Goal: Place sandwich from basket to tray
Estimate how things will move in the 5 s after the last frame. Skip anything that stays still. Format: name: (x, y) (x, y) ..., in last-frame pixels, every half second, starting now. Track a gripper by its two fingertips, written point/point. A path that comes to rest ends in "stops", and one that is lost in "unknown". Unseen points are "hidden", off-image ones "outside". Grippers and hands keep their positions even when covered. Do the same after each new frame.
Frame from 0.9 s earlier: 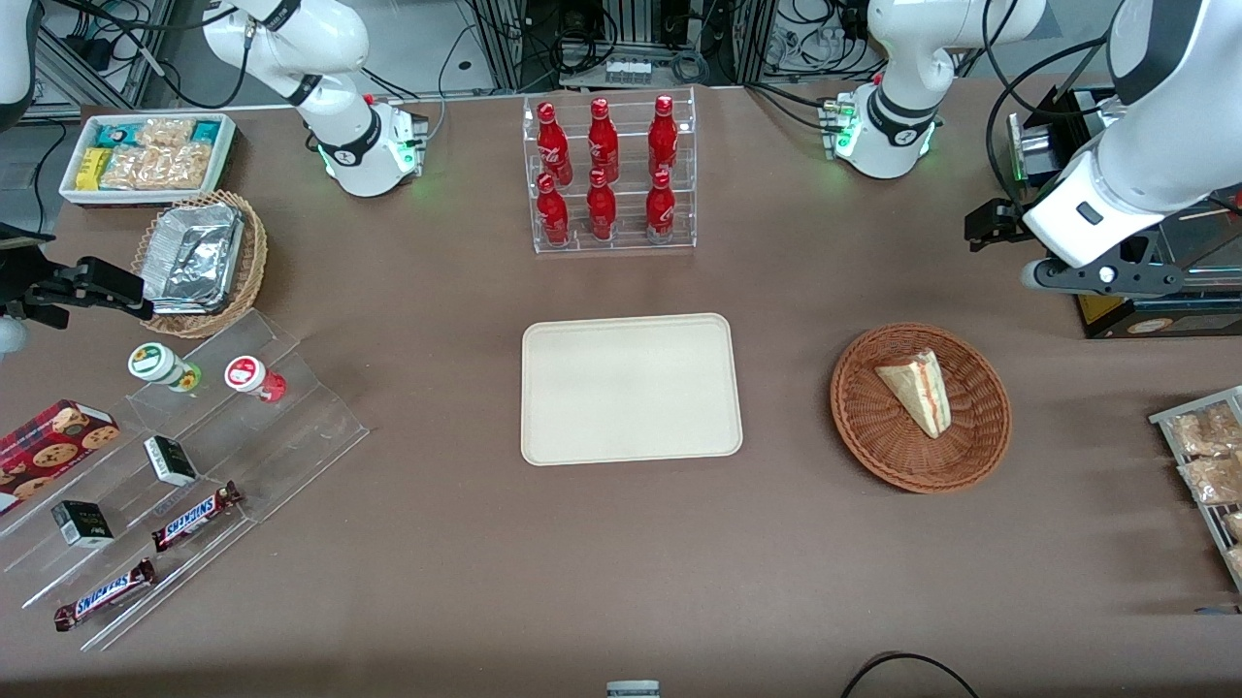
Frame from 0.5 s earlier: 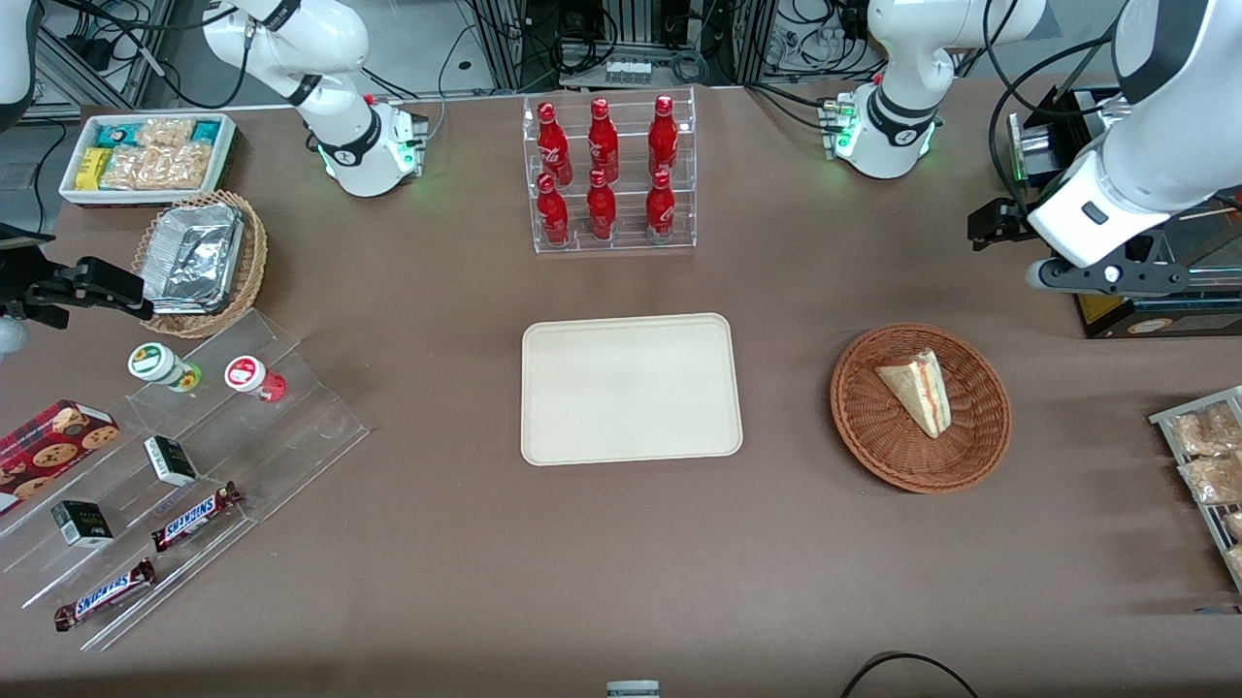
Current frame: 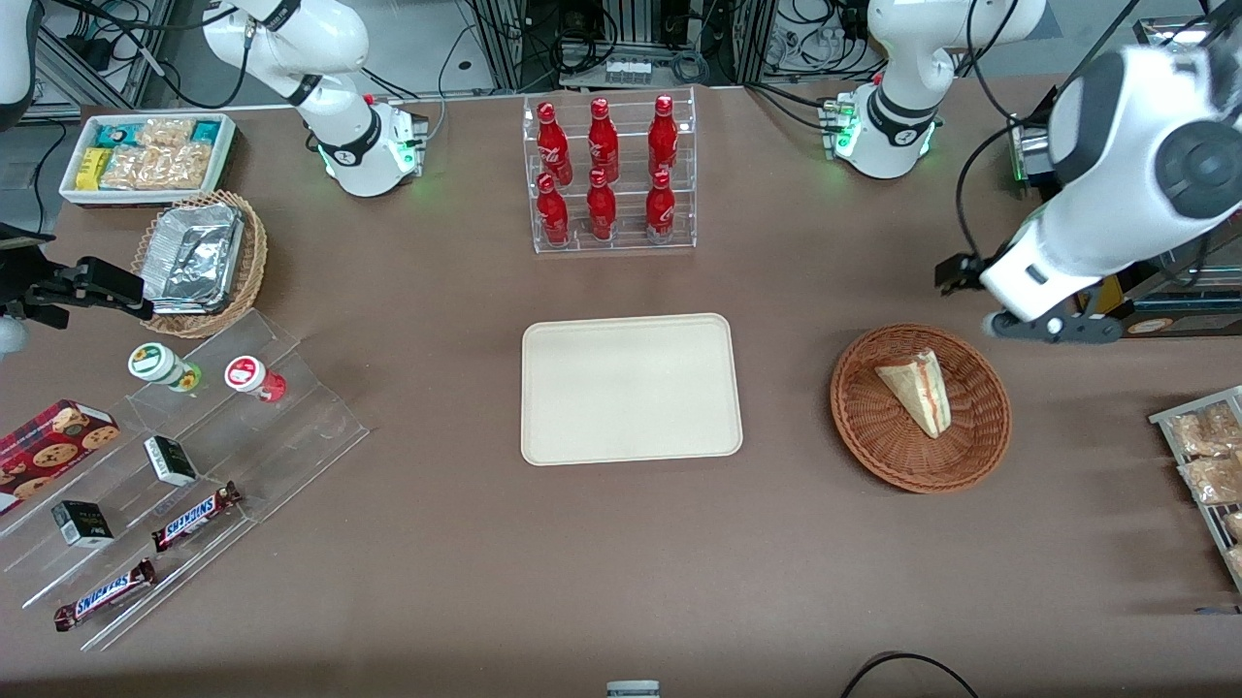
wrapped triangular sandwich: (920, 390) (920, 390) (920, 390) (920, 390) (920, 390) (920, 390) (920, 391) (925, 390) (887, 382) (790, 379) (690, 377)
gripper: (949, 286)/(1020, 289) (922, 344)/(983, 340) (924, 381)/(973, 356) (918, 392)/(961, 361) (910, 387)/(951, 357) (901, 389)/(940, 360) (906, 384)/(924, 370) (916, 378)/(924, 372) (898, 363)/(907, 359) (787, 353)/(797, 350) (675, 347)/(685, 347)

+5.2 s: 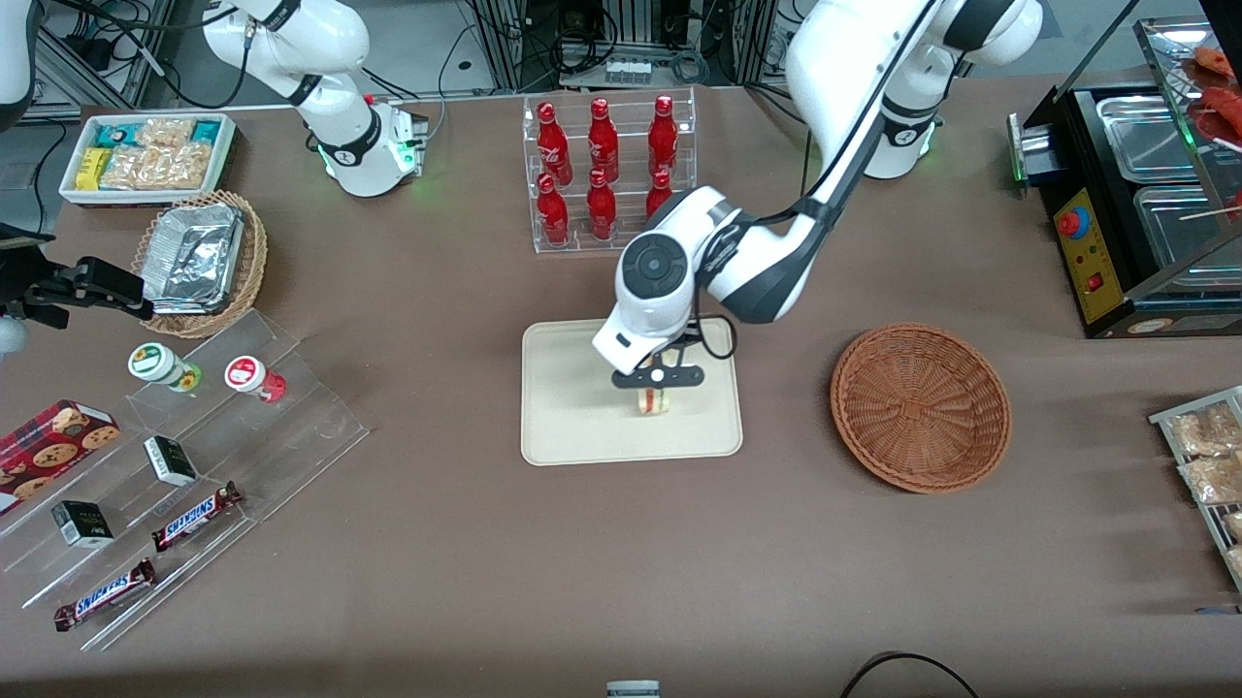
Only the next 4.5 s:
wrapped triangular sandwich: (652, 376) (632, 382) (624, 383) stops
gripper: (653, 349)/(662, 349) (628, 365)/(637, 364) (626, 368)/(634, 366) (601, 360)/(636, 356) (597, 368)/(649, 361) (622, 350)/(681, 350) (720, 363)/(784, 365) (804, 350)/(872, 353) (871, 335)/(940, 334) (912, 311)/(983, 308)

